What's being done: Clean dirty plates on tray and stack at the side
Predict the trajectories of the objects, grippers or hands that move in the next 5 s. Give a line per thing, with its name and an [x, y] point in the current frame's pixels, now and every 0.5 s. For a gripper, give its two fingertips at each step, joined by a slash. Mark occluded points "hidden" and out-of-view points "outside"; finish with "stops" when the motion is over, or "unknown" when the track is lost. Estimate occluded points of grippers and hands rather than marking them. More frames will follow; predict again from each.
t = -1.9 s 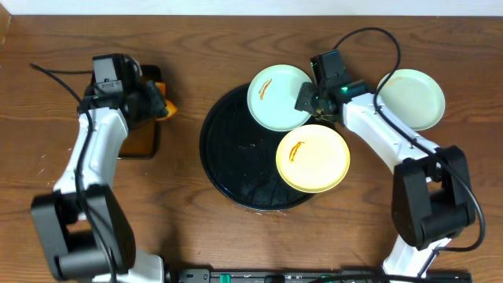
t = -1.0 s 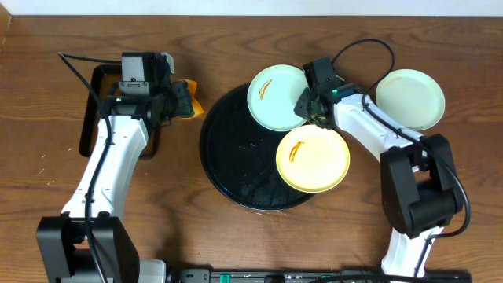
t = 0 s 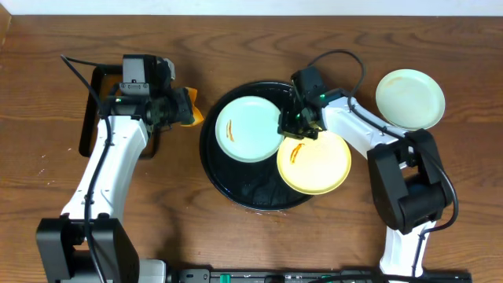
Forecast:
pale green plate: [249, 129] [237, 143] stops
orange sponge: [190, 106] [207, 123] [222, 138] [237, 147] [238, 140] [235, 130] [228, 130] [218, 138] [216, 141] [215, 142] [221, 133]
robot's left gripper: [185, 106]/[186, 105] [202, 122]/[203, 121] [223, 138]/[224, 137] [235, 144]/[237, 143] [212, 142]/[213, 141] [213, 124]/[214, 124] [241, 132]/[242, 132] [208, 135]/[209, 135] [224, 136]/[225, 135] [220, 150]/[221, 150] [202, 123]/[204, 123]
robot's right gripper: [282, 133]/[282, 133] [270, 143]/[270, 143] stops

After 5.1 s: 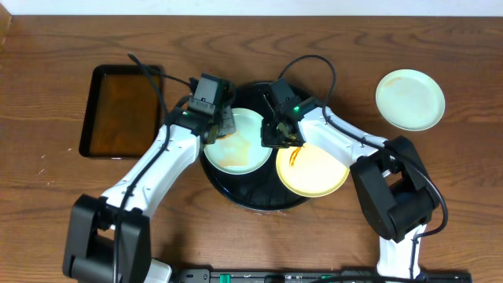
pale green plate: [239, 141] [239, 141] [239, 141] [239, 141] [239, 141] [238, 141] [238, 141] [246, 126] [267, 115] [299, 112] [284, 122]
orange sponge: [224, 128] [244, 134] [218, 139] [240, 145] [231, 147] hidden hidden [126, 130] stops
robot's left gripper: [215, 120]/[216, 119] [239, 131]/[240, 131] [207, 134]/[208, 134] [234, 134]/[235, 134] [226, 145]/[227, 144] [188, 114]/[189, 114] [115, 98]/[116, 98] [115, 122]/[123, 116] [108, 127]/[131, 112] stops
robot's right gripper: [272, 140]/[272, 140] [273, 140]/[273, 140] [273, 140]/[273, 140] [273, 140]/[273, 140] [273, 140]/[273, 140] [272, 140]/[272, 140] [272, 140]/[272, 140] [278, 124]/[278, 124] [302, 95]/[302, 95] [284, 75]/[284, 75] [300, 97]/[340, 95]

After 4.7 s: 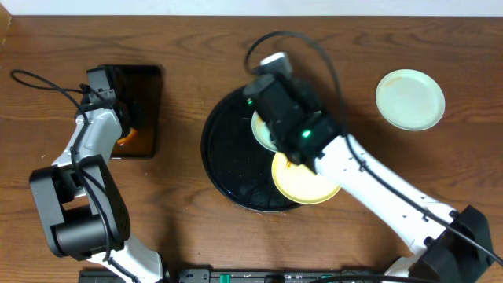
pale green plate: [284, 123] [284, 122] [284, 122] [284, 122] [284, 122] [278, 119] [268, 116] [263, 108] [263, 97] [267, 87] [280, 84]
robot's right gripper: [290, 84]/[296, 81] [289, 108]/[327, 111] [310, 135]/[331, 146] [303, 141]/[319, 153] [302, 140]/[316, 151] [303, 142]/[309, 146] [304, 135]/[304, 135] [302, 97]/[302, 97] [301, 78]/[301, 78] [278, 66]/[278, 66] [281, 73]/[281, 73]

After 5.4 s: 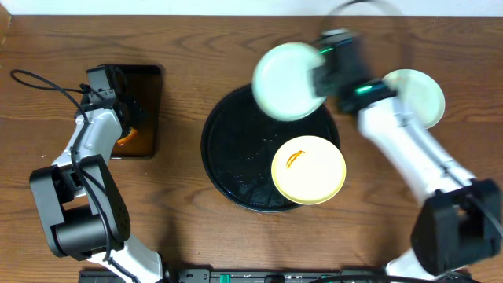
pale green plate: [290, 82] [367, 86] [413, 98] stops
yellow plate: [308, 170] [308, 170] [308, 170] [308, 170] [308, 170] [308, 170] [303, 172] [282, 159] [265, 131] [266, 141] [270, 137]
robot's right gripper: [336, 70]/[336, 70] [453, 111]/[453, 111] [438, 102]/[452, 123] [370, 136]/[382, 146] [333, 177]/[350, 186] [325, 189]/[345, 200] [323, 190]/[331, 195] [314, 163]/[314, 163] [298, 139]/[298, 139] [300, 145]/[300, 145] [303, 141]/[303, 141]

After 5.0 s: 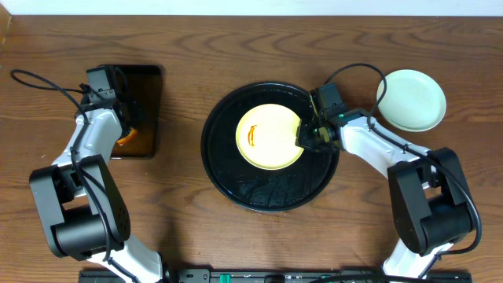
orange sponge: [126, 130] [126, 131] [126, 131] [126, 131] [126, 132] [124, 123] [124, 117] [129, 119] [129, 113] [123, 106] [115, 95]
robot's left gripper: [107, 128]/[131, 111] [109, 128]/[132, 111] [123, 127]/[145, 110] [106, 136]/[126, 117] [108, 128]/[123, 113] [116, 120]/[117, 119] [112, 106]/[113, 105] [99, 77]/[100, 76] [128, 115]/[129, 114] [89, 67]/[90, 66] [106, 87]/[107, 87]

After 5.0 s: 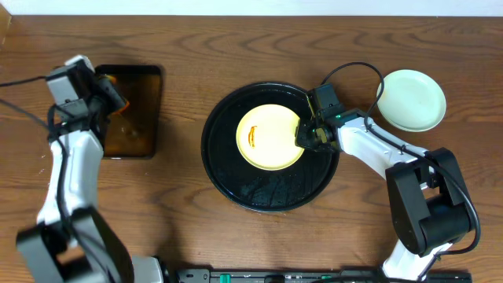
orange sponge: [115, 95] [124, 123] [155, 90] [248, 131] [269, 141] [272, 144] [275, 145] [274, 146] [274, 144] [272, 142] [267, 138]
robot's left gripper: [106, 87]/[107, 87] [115, 113]/[117, 112] [154, 86]/[155, 85] [260, 127]/[262, 127] [267, 139]/[286, 138] [258, 147]/[272, 151] [264, 145]/[279, 154] [260, 146]/[275, 155] [263, 142]/[277, 151] [272, 139]/[273, 140] [264, 134]/[266, 134]

